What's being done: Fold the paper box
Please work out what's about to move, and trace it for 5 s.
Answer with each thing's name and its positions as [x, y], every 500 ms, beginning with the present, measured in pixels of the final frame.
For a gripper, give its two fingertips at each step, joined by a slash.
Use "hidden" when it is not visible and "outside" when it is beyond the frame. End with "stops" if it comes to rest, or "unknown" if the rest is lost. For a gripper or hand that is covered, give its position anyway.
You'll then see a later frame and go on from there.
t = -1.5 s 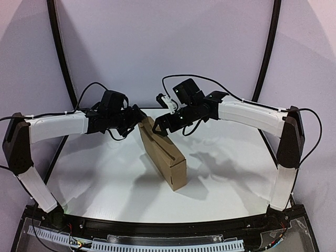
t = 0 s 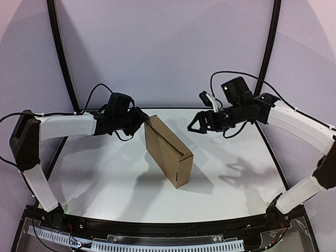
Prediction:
brown cardboard box: [169, 151] [173, 156] [174, 156] [176, 156] [177, 156] [179, 156] [180, 156] [179, 156] [178, 155] [175, 154] [172, 153]
left gripper: [149, 117]/[147, 119] [160, 127]/[158, 129] [165, 132]/[163, 134] [170, 135]/[169, 137] [176, 138]/[174, 140] [180, 140]/[178, 142] [180, 140]/[178, 142] [179, 140]/[177, 142] [178, 140]/[176, 142] [175, 140]/[173, 142] [167, 141]/[166, 143]
right gripper: [188, 128]/[188, 130] [187, 145]/[188, 147] [190, 150]/[190, 153] [190, 155]/[190, 158] [190, 160]/[190, 162] [192, 159]/[193, 162] [195, 153]/[196, 156] [193, 158]/[194, 161] [185, 160]/[186, 163] [173, 160]/[174, 162] [174, 156]/[175, 158]

